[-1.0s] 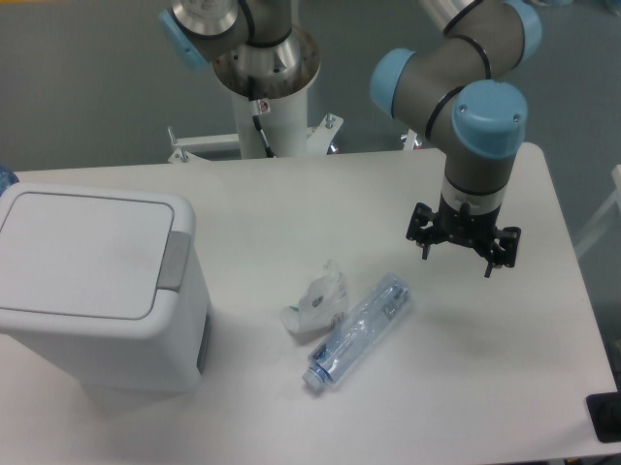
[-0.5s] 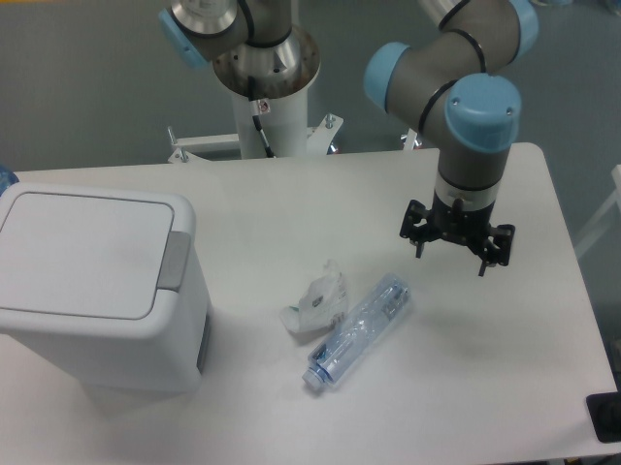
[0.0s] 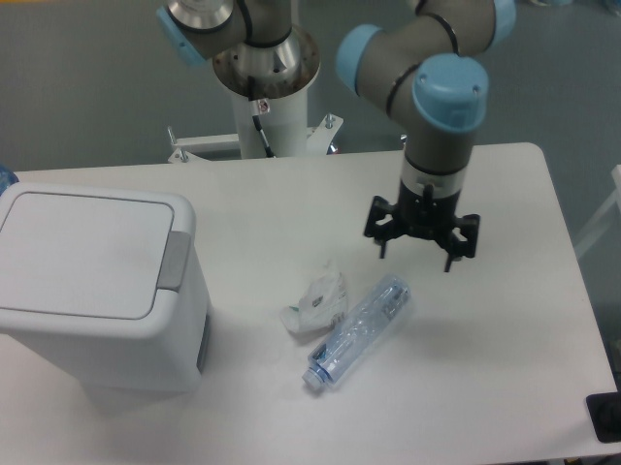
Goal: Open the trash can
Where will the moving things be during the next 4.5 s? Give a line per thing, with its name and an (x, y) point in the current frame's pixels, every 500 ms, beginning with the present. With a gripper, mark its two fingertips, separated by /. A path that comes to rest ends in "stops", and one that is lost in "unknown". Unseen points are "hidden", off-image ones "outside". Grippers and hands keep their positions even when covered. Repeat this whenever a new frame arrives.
white trash can lid: (82, 255) (82, 255) (82, 255) (82, 255) (82, 255) (82, 255) (12, 205) (10, 221) stops
gripper: (446, 264)/(387, 252) (379, 276)/(312, 263) (269, 286)/(194, 260) (255, 282)/(184, 257) (251, 288)/(181, 263) (249, 292)/(180, 267) (247, 295)/(178, 271) (247, 292)/(174, 271) (356, 281)/(285, 277) (478, 266)/(414, 259)

